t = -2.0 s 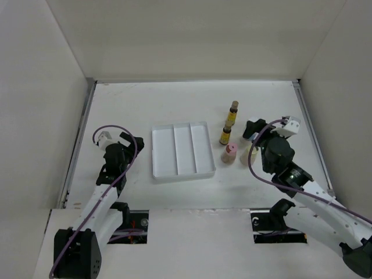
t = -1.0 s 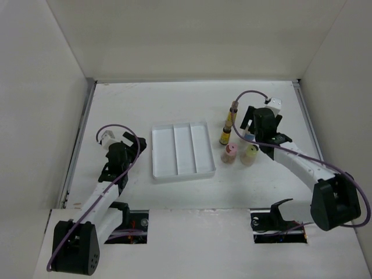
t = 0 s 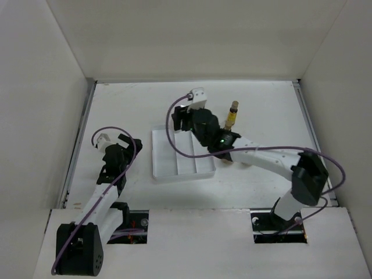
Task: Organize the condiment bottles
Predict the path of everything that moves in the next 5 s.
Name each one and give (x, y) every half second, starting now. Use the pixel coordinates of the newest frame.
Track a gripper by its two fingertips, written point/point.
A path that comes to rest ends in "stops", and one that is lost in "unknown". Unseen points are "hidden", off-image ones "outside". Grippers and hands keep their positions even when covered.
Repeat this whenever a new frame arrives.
silver-lidded jar with blue label: (179, 119) (164, 135) stops
yellow-labeled brown bottle: (226, 133) (226, 133) hidden (226, 133) (227, 131) (195, 119) (184, 129) stops
yellow-labeled brown bottle: (233, 113) (233, 113) (233, 113) (233, 113) (233, 113) (233, 113) (233, 113) (233, 113) (233, 113) (227, 114) (203, 120)
robot's right gripper: (173, 113)/(187, 110) (156, 131)/(169, 126) (193, 115)/(213, 112) (221, 123)/(236, 123) (225, 122)/(232, 121) (194, 111)/(201, 110) (179, 121)/(187, 118) (206, 102)/(223, 101) (230, 105)/(243, 107) (229, 106)/(235, 106) (201, 113)/(207, 112)

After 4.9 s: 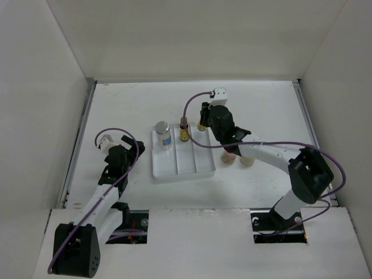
yellow-labeled brown bottle: (203, 119) (202, 127) stops
pink-capped spice jar: (230, 153) (230, 153) (230, 153) (230, 153) (227, 146) (196, 151) (186, 154) stops
yellow-capped spice jar: (249, 155) (249, 155) (249, 155) hidden hidden (249, 155) (249, 155) (249, 155) (248, 154) (218, 145) (205, 150)
robot's right gripper: (202, 111)/(209, 110) (195, 118)/(207, 116) (219, 124)/(237, 124) (224, 149)/(240, 149) (224, 141)/(235, 141) (183, 146)/(193, 142) (179, 153)/(194, 147) (239, 131)/(258, 136) (248, 144)/(260, 147) (216, 133)/(227, 133) (198, 140)/(208, 138)

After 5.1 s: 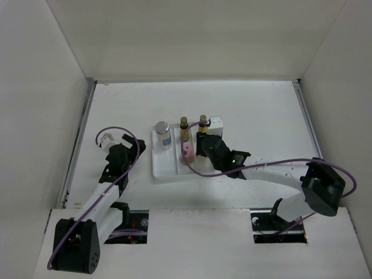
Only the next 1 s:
robot's right gripper: (197, 142)/(208, 140) (198, 139)/(216, 137) (244, 132)/(259, 139)

